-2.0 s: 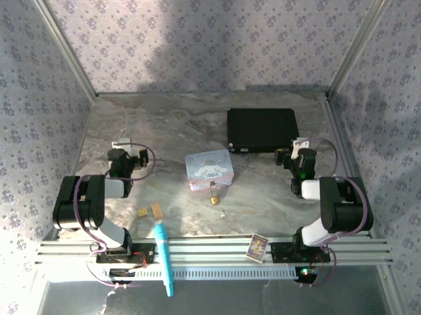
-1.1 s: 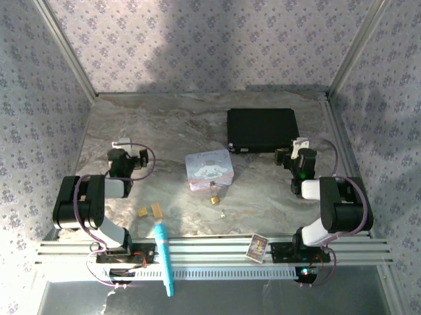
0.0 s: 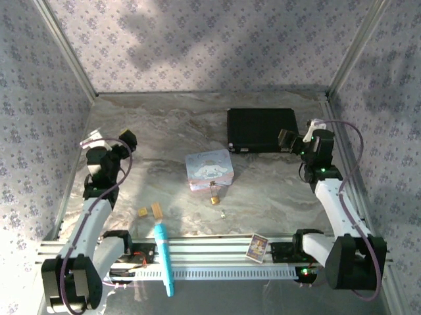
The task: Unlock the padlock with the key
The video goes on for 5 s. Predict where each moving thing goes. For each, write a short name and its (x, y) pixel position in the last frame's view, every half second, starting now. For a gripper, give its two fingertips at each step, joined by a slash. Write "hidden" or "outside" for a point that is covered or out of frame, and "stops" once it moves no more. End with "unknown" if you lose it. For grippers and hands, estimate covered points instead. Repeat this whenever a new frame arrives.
small silver key: (223, 215) (223, 215) hidden hidden hidden hidden hidden hidden hidden (220, 175) (220, 175)
robot's left gripper: (108, 143)/(127, 132) (159, 177)/(177, 167) (176, 193)/(196, 185) (178, 196)/(198, 187) (178, 196)/(198, 188) (190, 192)/(202, 187) (204, 189)/(213, 183) (215, 186)/(217, 185) (218, 183)/(219, 183) (218, 169)/(218, 169) (220, 167)/(220, 167)
robot's right gripper: (285, 132)/(308, 138) (243, 177)/(261, 178) (225, 212)/(238, 210) (220, 215)/(228, 214) (224, 216)/(227, 216) (228, 213)/(228, 213) (224, 198)/(224, 198) (221, 194)/(221, 194) (222, 190)/(231, 190) (226, 171)/(230, 173) (222, 174)/(222, 174)

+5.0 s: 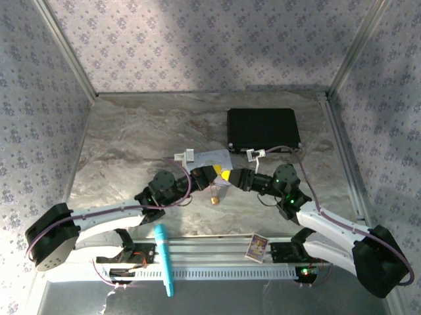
small silver key: (220, 175) (220, 175) (220, 177) (226, 182) (231, 187) (235, 193) (230, 196) (227, 198) (228, 198) (224, 198) (222, 197)
robot's left gripper: (220, 167)/(220, 167) (220, 167)/(220, 167) (218, 169)/(221, 168) (200, 180)/(212, 175) (202, 196)/(218, 191) (209, 192)/(218, 188) (218, 189)/(219, 189) (218, 186)/(219, 185) (216, 186)/(217, 185) (212, 186)/(212, 185) (211, 185)/(212, 185)
robot's right gripper: (222, 174)/(222, 174) (221, 175)/(221, 175) (222, 176)/(222, 176) (228, 181)/(228, 181) (235, 191)/(235, 191) (237, 193)/(237, 193) (234, 196)/(234, 196) (229, 196)/(229, 196) (231, 198)/(231, 198) (228, 199)/(228, 199) (223, 197)/(223, 197)

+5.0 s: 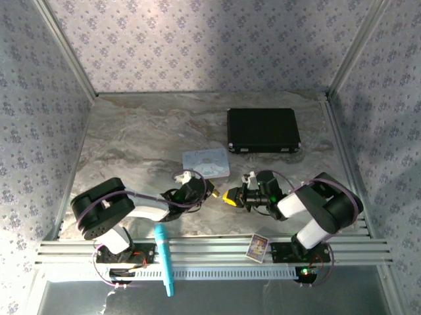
pastel cartoon tin box: (206, 168) (204, 167) (201, 166) (199, 163) (198, 163) (198, 161) (200, 160) (202, 161) stops
brass padlock: (211, 190) (210, 189) (208, 186) (207, 184) (207, 184) (208, 182) (210, 181) (212, 181) stops
small silver key: (222, 197) (220, 195) (219, 192) (217, 190) stops
robot's left gripper: (211, 185)/(212, 185) (210, 185)/(211, 184) (207, 182)/(208, 181) (206, 180)/(207, 179) (206, 180)/(207, 179) (207, 178)/(208, 177) (210, 177)/(210, 176) (212, 178)/(212, 177) (211, 180)/(213, 178) (214, 183)/(218, 178) (215, 186)/(220, 179)
robot's right gripper: (223, 197)/(223, 197) (223, 195)/(223, 195) (220, 191)/(220, 191) (219, 188)/(219, 188) (218, 188)/(218, 188) (218, 187)/(218, 187) (221, 185)/(221, 185) (221, 185)/(221, 185) (219, 185)/(219, 186) stops

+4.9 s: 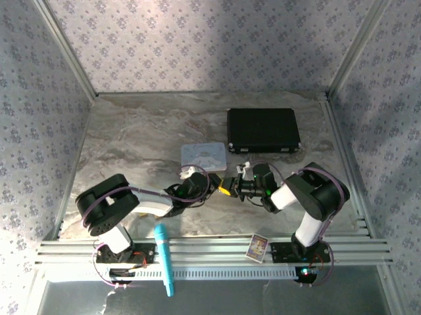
small silver key: (218, 188) (216, 188) (215, 189) (214, 189) (212, 190) stops
robot's left gripper: (215, 185)/(220, 179) (213, 185)/(217, 180) (207, 187)/(211, 182) (208, 184)/(209, 182) (206, 185)/(207, 184) stops
robot's right gripper: (218, 186)/(218, 186) (216, 187)/(216, 187) (215, 188)/(215, 188) (215, 188)/(215, 188) (215, 185)/(221, 192) (225, 186)/(241, 181) (220, 196)/(223, 192) (216, 195)/(217, 194) (213, 196)/(219, 189) (212, 194)/(214, 192) (212, 192)/(213, 192)

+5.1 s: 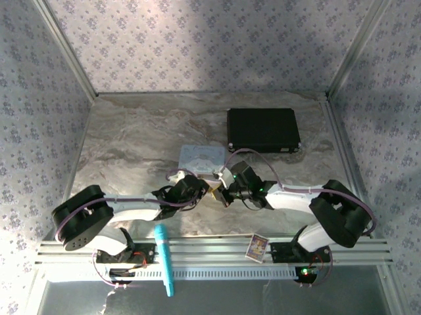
small silver key: (212, 192) (213, 192) (214, 192) (213, 194) (210, 198) (202, 199) hidden hidden hidden hidden hidden
robot's left gripper: (206, 187)/(207, 185) (207, 187)/(207, 186) (208, 186)/(208, 185) (207, 189)/(207, 188) (205, 191)/(206, 190) (196, 189)/(199, 188) (197, 191)/(203, 191) (199, 191)/(206, 191) (196, 189)/(207, 190) (199, 192)/(208, 192) (201, 191)/(208, 191)
robot's right gripper: (213, 192)/(213, 192) (214, 192)/(216, 191) (216, 190)/(221, 188) (220, 183)/(231, 180) (221, 165)/(234, 163) (215, 162)/(227, 159) stops

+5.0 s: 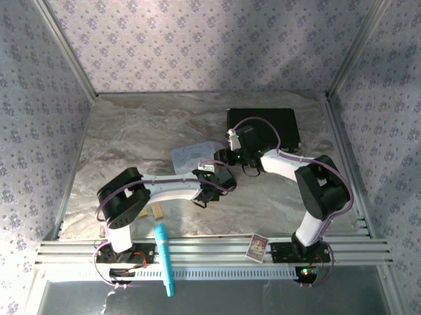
brass padlock: hidden (205, 192) (207, 192) (210, 189) (211, 188) stops
small silver key: hidden (209, 203) hidden (220, 194) (220, 194) hidden hidden hidden hidden hidden hidden
robot's left gripper: (201, 191)/(208, 191) (202, 194)/(209, 194) (208, 196)/(220, 193) (202, 190)/(216, 186) (185, 179)/(199, 174) (176, 183)/(189, 179) (173, 186)/(187, 182) (173, 186)/(186, 182) (176, 180)/(190, 177) (175, 167)/(189, 164) (176, 164)/(190, 162)
robot's right gripper: (216, 159)/(226, 157) (216, 159)/(226, 158) (216, 160)/(226, 158) (217, 164)/(233, 162) (226, 173)/(239, 169) (215, 199)/(225, 189) (209, 191)/(216, 185) (210, 187)/(212, 186) (209, 186)/(211, 185) (209, 190)/(216, 188) (213, 191)/(220, 188)

